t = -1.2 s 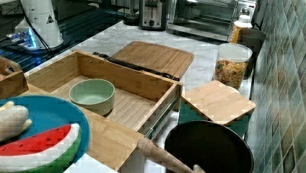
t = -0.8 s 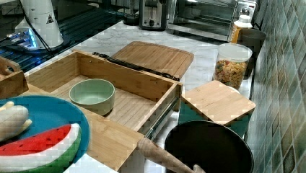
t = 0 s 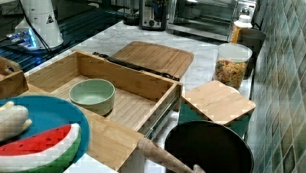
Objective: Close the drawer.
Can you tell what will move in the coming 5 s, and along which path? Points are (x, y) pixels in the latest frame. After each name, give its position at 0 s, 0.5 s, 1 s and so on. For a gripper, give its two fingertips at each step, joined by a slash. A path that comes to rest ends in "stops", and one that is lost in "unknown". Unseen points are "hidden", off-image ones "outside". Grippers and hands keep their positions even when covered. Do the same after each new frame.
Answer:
wooden drawer with black handle: (108, 92) (108, 92) (108, 92) (108, 92) (107, 93) (105, 94) (92, 105) (76, 119) (60, 132) (54, 138) (54, 138)
black robot gripper: (157, 14)/(159, 13) (165, 38)/(167, 37) (166, 48)/(168, 47) (164, 57)/(167, 56) (154, 64)/(156, 63) (141, 70)/(143, 69) (127, 81)/(130, 79) (113, 93)/(116, 92) (99, 105)/(103, 104) (94, 110)/(97, 108) (93, 110)/(97, 108)

